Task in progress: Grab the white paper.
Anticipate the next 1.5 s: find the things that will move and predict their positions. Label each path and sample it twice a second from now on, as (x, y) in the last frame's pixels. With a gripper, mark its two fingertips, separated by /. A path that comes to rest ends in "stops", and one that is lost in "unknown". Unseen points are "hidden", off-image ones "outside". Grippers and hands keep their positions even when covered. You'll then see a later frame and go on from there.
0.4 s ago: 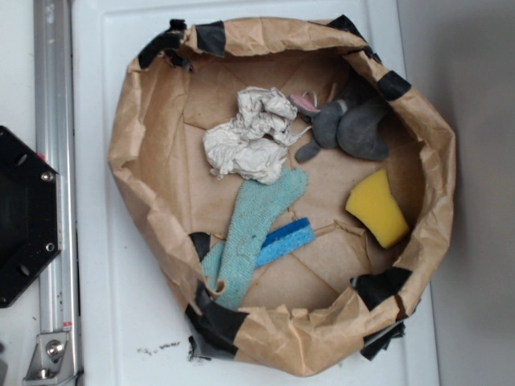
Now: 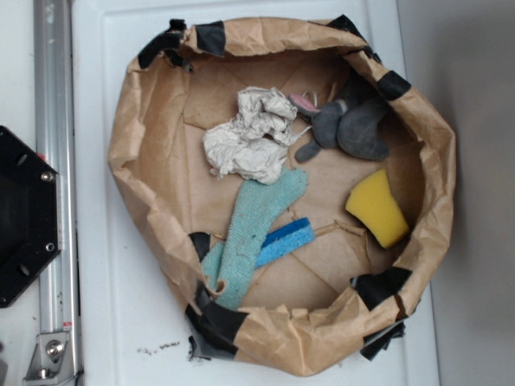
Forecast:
robot's right gripper: outside (204, 138)/(194, 240) (238, 86)/(221, 163) (247, 103)/(232, 166)

